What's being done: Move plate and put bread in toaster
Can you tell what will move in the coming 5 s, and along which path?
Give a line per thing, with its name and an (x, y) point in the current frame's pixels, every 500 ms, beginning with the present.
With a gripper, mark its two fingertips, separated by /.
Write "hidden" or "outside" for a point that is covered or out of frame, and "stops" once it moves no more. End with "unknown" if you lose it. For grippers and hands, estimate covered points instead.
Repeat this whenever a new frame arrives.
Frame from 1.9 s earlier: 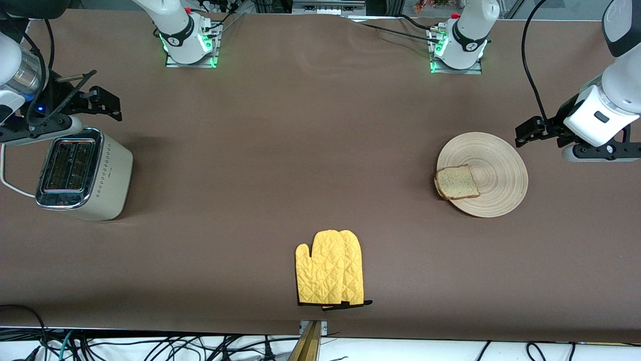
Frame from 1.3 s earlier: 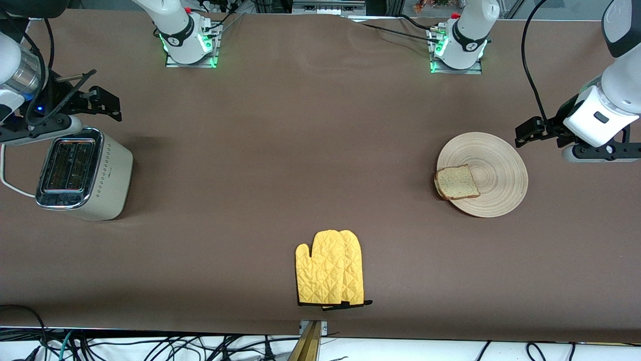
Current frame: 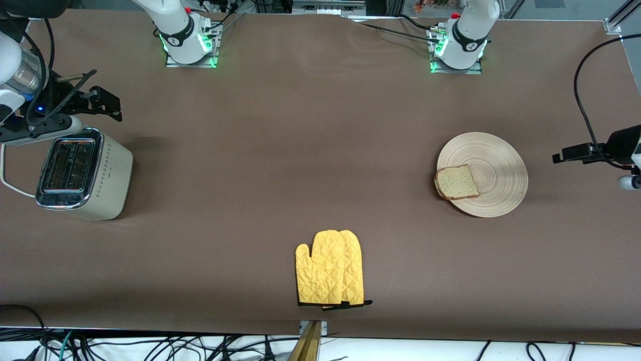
round wooden plate: (482, 174) (482, 174) (482, 174) (482, 174) (479, 174) (470, 178) (420, 180) (371, 180) (345, 181) stops
slice of bread: (458, 183) (458, 183) (458, 183) (458, 183) (455, 185) (444, 188) (392, 188) (342, 187) (316, 188) stops
robot's left gripper: (555, 159)/(583, 159) (561, 165)/(572, 171) (539, 172)/(541, 179) (522, 173)/(523, 178) (516, 174)/(516, 174) (513, 176)/(513, 177) (455, 188)/(456, 188) (411, 186)/(411, 187) (377, 189)/(378, 190) (390, 188)/(395, 195) (463, 184)/(476, 201)
robot's right gripper: (79, 127)/(119, 119) (78, 127)/(118, 119) (79, 128)/(118, 120) (79, 128)/(119, 120) (79, 128)/(119, 120) (79, 128)/(118, 120) (75, 131)/(115, 122) (77, 132)/(117, 123) (86, 137)/(123, 128) (110, 144)/(145, 134) (182, 168)/(211, 157)

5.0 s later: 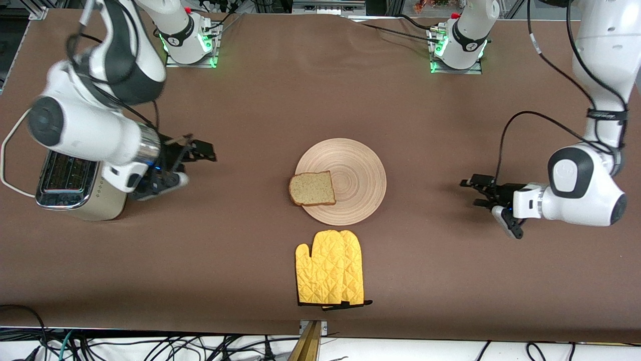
slice of bread: (312, 189) (312, 189) (312, 189) (312, 189) (312, 189) (313, 189) (311, 190) (268, 183) (162, 170) (79, 159) (55, 159)
robot's left gripper: (463, 184)/(476, 201) (491, 192)/(510, 216) (501, 191)/(528, 216) (517, 170)/(552, 194) (517, 131)/(559, 139) (514, 128)/(555, 134) (515, 129)/(556, 136) (517, 130)/(558, 136) (514, 129)/(555, 136) stops
robot's right gripper: (182, 168)/(211, 157) (253, 192)/(278, 184) (279, 195)/(302, 190) (282, 195)/(301, 192) (289, 195)/(301, 193) (293, 195)/(297, 194) (297, 193)/(299, 193) (254, 186)/(256, 186) (145, 168)/(147, 167) (43, 158)/(46, 157) (17, 158)/(21, 158)

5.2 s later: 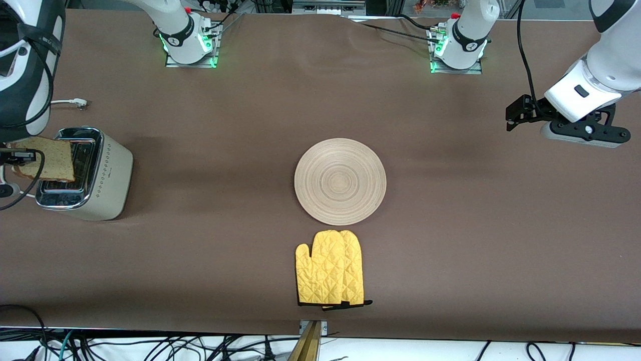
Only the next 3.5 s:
slice of bread: (44, 159) (50, 163) (53, 165) (59, 168) (65, 169) (70, 166) stops
robot's right gripper: (18, 161)/(22, 161) (26, 165)/(29, 165) (27, 168)/(30, 168) (32, 173)/(36, 173) (31, 180)/(60, 181) (34, 171)/(77, 169) (71, 148)/(110, 140) (85, 151)/(124, 141)

